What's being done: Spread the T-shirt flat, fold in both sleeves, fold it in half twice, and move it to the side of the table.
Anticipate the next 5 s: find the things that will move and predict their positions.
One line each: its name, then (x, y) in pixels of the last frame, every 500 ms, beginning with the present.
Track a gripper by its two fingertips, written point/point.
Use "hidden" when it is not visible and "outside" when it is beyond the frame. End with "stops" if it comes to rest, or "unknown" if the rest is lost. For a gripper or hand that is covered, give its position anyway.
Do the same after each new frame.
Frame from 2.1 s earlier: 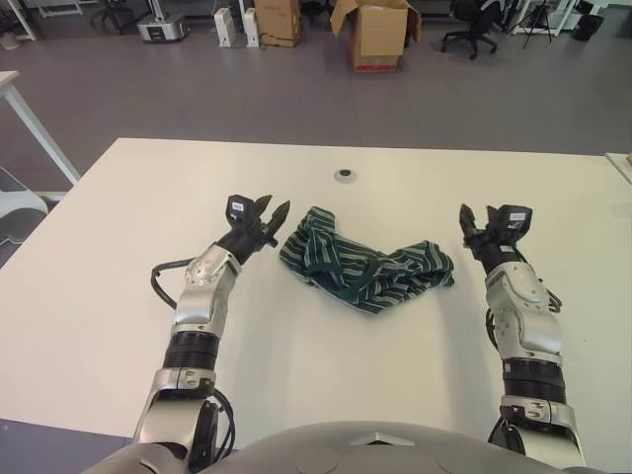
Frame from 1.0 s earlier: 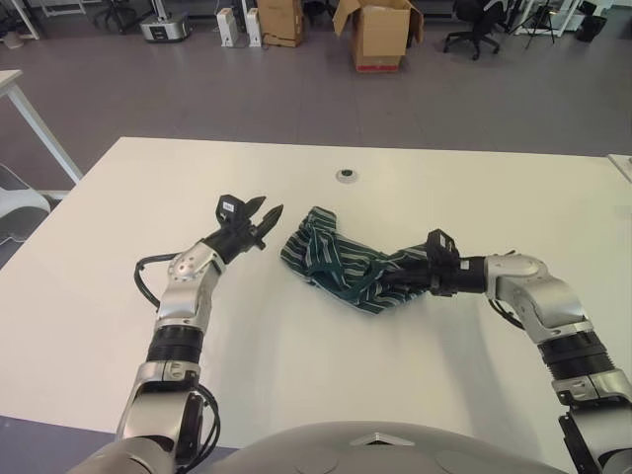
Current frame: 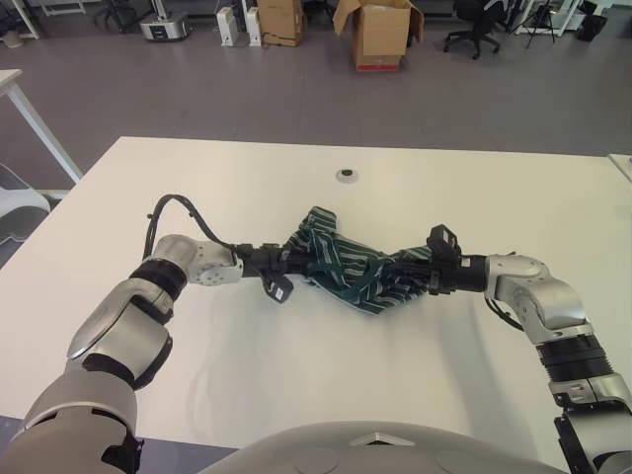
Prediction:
green striped T-shirt: (359, 268) (360, 177) (361, 87) (361, 59) (380, 181) (359, 273) (334, 340) (361, 316) (379, 301) (375, 300) (370, 299)
left gripper: (316, 258)/(316, 263) outside outside outside (288, 172)/(286, 177) (269, 300)/(261, 315) (261, 366)/(252, 388) (271, 206)/(277, 219) (245, 252)/(252, 262) (234, 295)/(238, 301) (233, 288)/(235, 291)
right gripper: (386, 269)/(389, 265) outside outside outside (459, 202)/(461, 197) (450, 297)/(448, 281) (425, 354)/(422, 332) (405, 254)/(412, 243) (441, 224)/(451, 218) (464, 216)/(476, 212) (472, 218)/(484, 215)

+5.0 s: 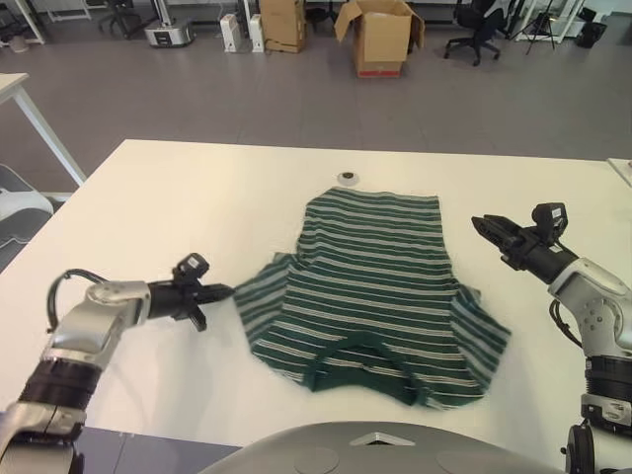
green striped T-shirt: (370, 299) (363, 299) (365, 299) (361, 300) (365, 299) (379, 295) (371, 292) (371, 292) (370, 286) (377, 325) (377, 316)
left gripper: (233, 288)/(235, 291) (282, 270)/(282, 274) (315, 255)/(316, 262) (283, 222)/(287, 226) (284, 222)/(288, 226) (287, 224)/(291, 228) (288, 236)/(292, 243) (284, 292)/(282, 313) (303, 323)/(302, 331) (292, 412)/(290, 416) (295, 377)/(294, 382)
right gripper: (472, 218)/(484, 215) (470, 222)/(483, 219) (469, 266)/(479, 262) (478, 347)/(483, 342) (474, 332)/(477, 328) (467, 292)/(469, 287) (408, 299)/(411, 290) (452, 325)/(452, 298) (420, 354)/(420, 345) (439, 413)/(438, 408) (437, 392)/(437, 385)

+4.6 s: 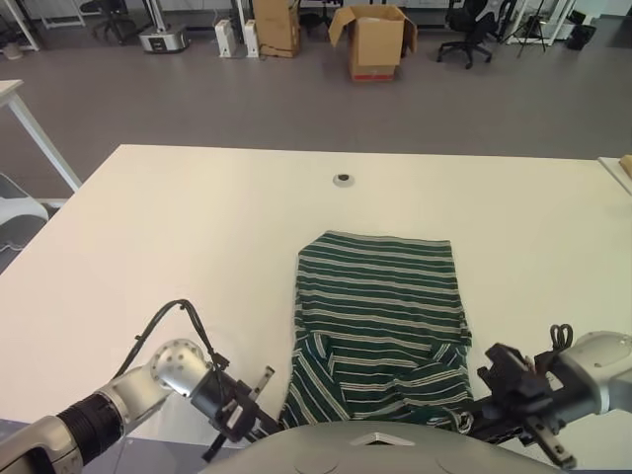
green striped T-shirt: (378, 336) (376, 311) (375, 287) (371, 269) (359, 274) (352, 277) (347, 305) (344, 312) (342, 320) (346, 341) (347, 293)
left gripper: (287, 434)/(285, 437) (297, 363)/(296, 368) (307, 293)/(307, 299) (313, 236)/(312, 243) (301, 231)/(299, 241) (301, 245)/(299, 252) (302, 274)/(299, 287) (311, 311)/(309, 321) (321, 359)/(320, 363) (322, 391)/(319, 396) (313, 273)/(313, 277)
right gripper: (446, 426)/(445, 421) (434, 383)/(434, 376) (422, 341)/(423, 330) (411, 302)/(414, 289) (410, 274)/(413, 264) (412, 261)/(414, 255) (405, 213)/(409, 205) (390, 268)/(392, 262) (379, 349)/(380, 346) (395, 379)/(395, 374) (418, 282)/(418, 277)

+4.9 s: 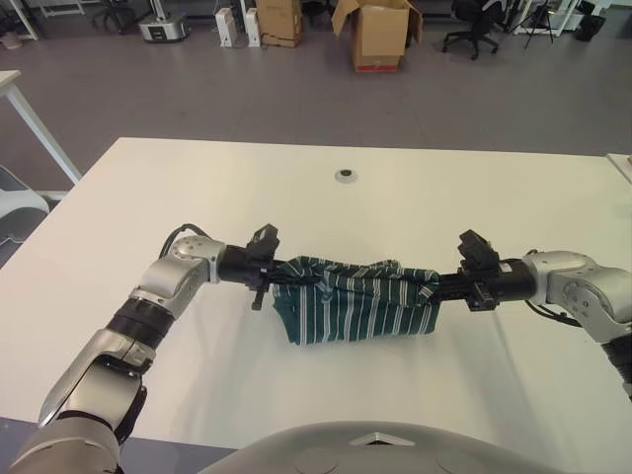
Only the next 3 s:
green striped T-shirt: (355, 299) (313, 267) (271, 235) (202, 227) (195, 228) stops
left gripper: (320, 277)/(319, 281) (288, 257)/(288, 261) (255, 236)/(257, 240) (217, 222)/(220, 224) (301, 185)/(311, 184) (298, 195)/(307, 194) (302, 199)/(306, 198)
right gripper: (417, 290)/(417, 284) (424, 250)/(425, 246) (432, 210)/(434, 207) (445, 190)/(450, 189) (447, 186)/(458, 187) (446, 195)/(458, 197) (454, 214)/(467, 216)

